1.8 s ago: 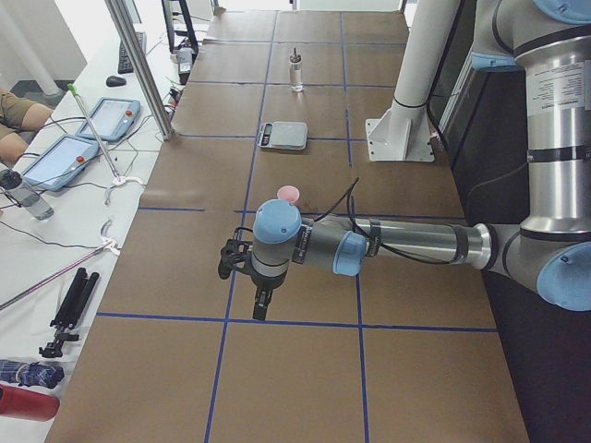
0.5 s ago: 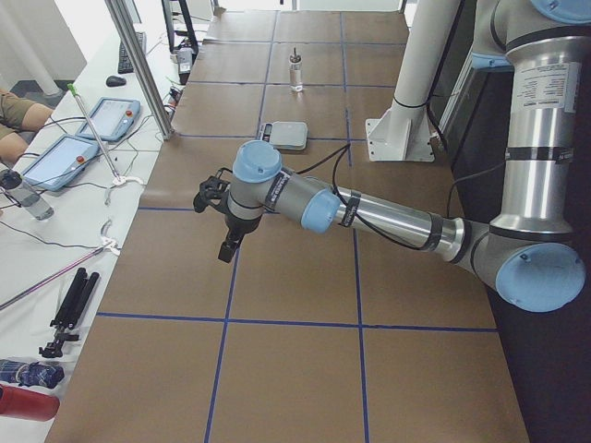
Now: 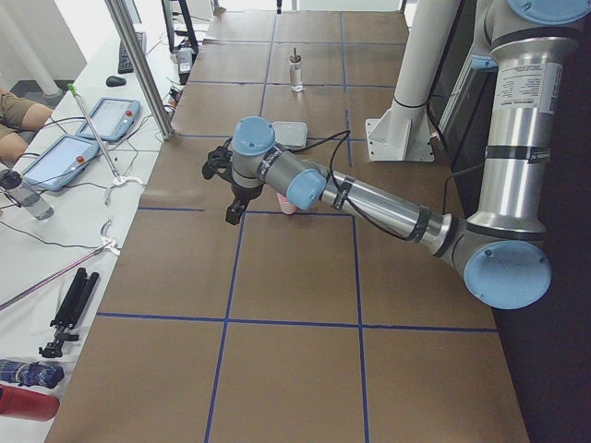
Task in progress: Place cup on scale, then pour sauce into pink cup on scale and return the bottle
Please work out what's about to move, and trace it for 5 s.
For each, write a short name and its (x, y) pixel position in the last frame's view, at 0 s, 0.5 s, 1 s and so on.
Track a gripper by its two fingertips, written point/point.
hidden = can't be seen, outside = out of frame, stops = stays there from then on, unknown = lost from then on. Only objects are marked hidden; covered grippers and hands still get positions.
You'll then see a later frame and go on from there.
pink cup: (288, 199) (288, 199) (288, 199) (288, 199) (288, 199) (288, 199) (289, 198) (290, 196) (284, 173) (277, 147) (270, 122)
robot's left gripper: (236, 221)/(252, 197) (257, 206)/(265, 182) (272, 207)/(275, 184) (282, 210)/(283, 189) (284, 217)/(285, 196) (288, 216)/(288, 196) (291, 214)/(292, 198) (291, 205)/(291, 203) (286, 182)/(286, 181) (279, 148)/(279, 148) (271, 127)/(271, 126)
robot's right gripper: (281, 15)/(280, 8) (280, 18)/(279, 12) (279, 14)/(277, 8) (279, 13)/(277, 7) (279, 11)/(279, 5) (279, 10)/(280, 4) (280, 13)/(281, 7) (282, 16)/(283, 11) (291, 19)/(292, 13) (304, 25)/(305, 19) (311, 37)/(313, 29)

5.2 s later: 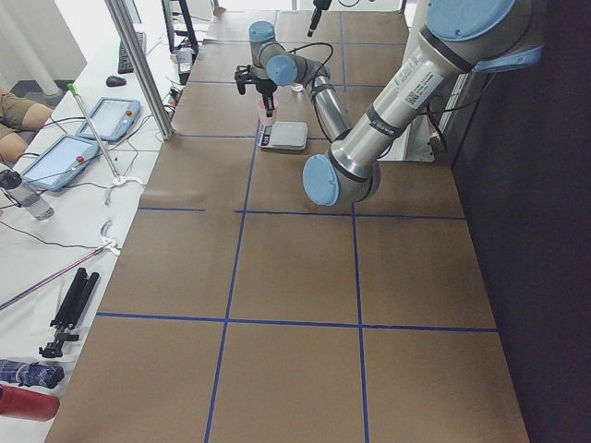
pink cup: (267, 111) (272, 114) (277, 117) (280, 120) (281, 122) stops
robot's left gripper: (270, 118)/(270, 117) (272, 115)/(272, 114) (279, 121)/(279, 121) (284, 125)/(284, 124) (285, 127)/(285, 126) (287, 126)/(285, 115) (281, 116)/(279, 100) (278, 113)/(276, 95) (275, 127)/(276, 108) (272, 135)/(276, 116) (268, 139)/(273, 120)
robot's right gripper: (311, 37)/(313, 30) (310, 44)/(311, 36) (313, 50)/(313, 40) (312, 51)/(313, 41) (313, 53)/(313, 43) (314, 57)/(315, 47) (314, 64)/(314, 53) (309, 67)/(310, 57) (306, 73)/(307, 62) (305, 75)/(305, 64) (304, 79)/(304, 68)

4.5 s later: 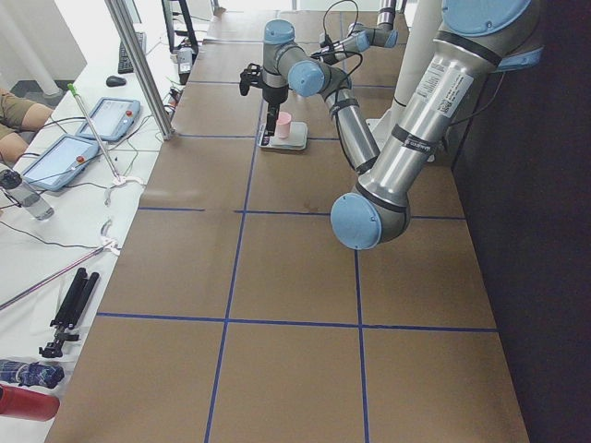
robot's right gripper: (304, 75)/(305, 64) (304, 79)/(304, 68) (301, 78)/(302, 66) (298, 79)/(298, 67) (296, 80)/(296, 68) (293, 80)/(294, 68) (292, 81)/(292, 70) (289, 75)/(289, 67) (287, 65)/(286, 57) (285, 59)/(284, 50) (282, 59)/(281, 48)

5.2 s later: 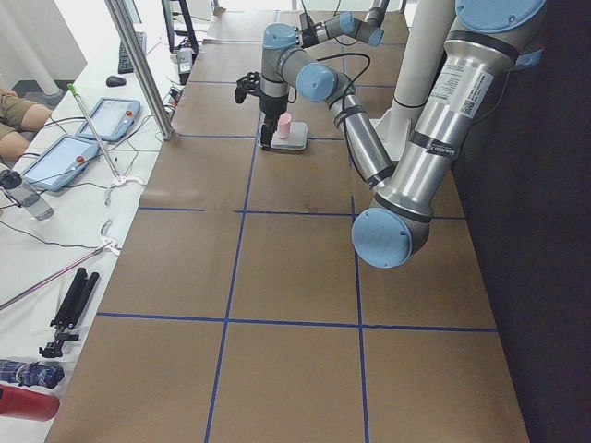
clear glass sauce bottle: hidden hidden (279, 48) (282, 55) (284, 65) (283, 76) (282, 85) (281, 87) stops
robot's left gripper: (267, 150)/(274, 132) (247, 183)/(261, 165) (219, 237)/(241, 219) (204, 263)/(231, 245) (201, 267)/(232, 252) (205, 280)/(235, 264) (206, 286)/(235, 268) stops
robot's right gripper: (281, 56)/(279, 44) (277, 57)/(275, 44) (275, 61)/(273, 47) (277, 67)/(275, 52) (280, 79)/(279, 64) (279, 88)/(278, 74) (278, 94)/(276, 80) (277, 92)/(275, 77) stops

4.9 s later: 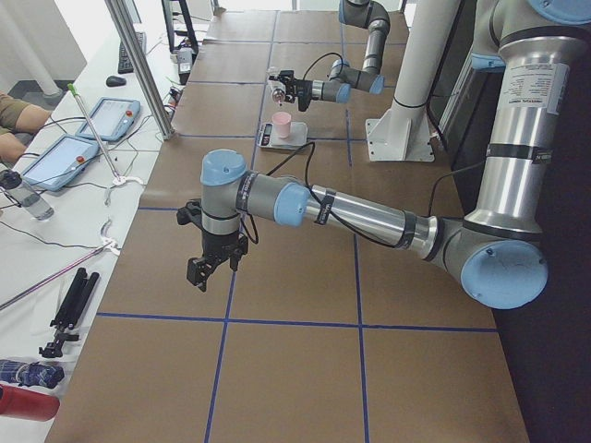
clear glass sauce bottle: (276, 87) (276, 86) (276, 86) (276, 85) (276, 85) (277, 84) (277, 84) (277, 85) (277, 82) (277, 80) (276, 75)

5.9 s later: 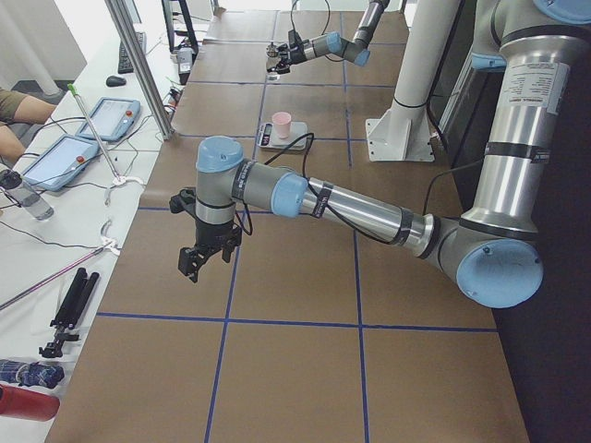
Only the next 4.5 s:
clear glass sauce bottle: (272, 62) (274, 61) (274, 59) (274, 57) (278, 58) (283, 61) (287, 64) stops
robot's right gripper: (269, 71)/(269, 60) (269, 66)/(271, 58) (270, 66)/(272, 58) (270, 65)/(273, 57) (272, 62)/(275, 55) (278, 66)/(281, 59) (281, 69)/(284, 62) (284, 72)/(286, 65) stops

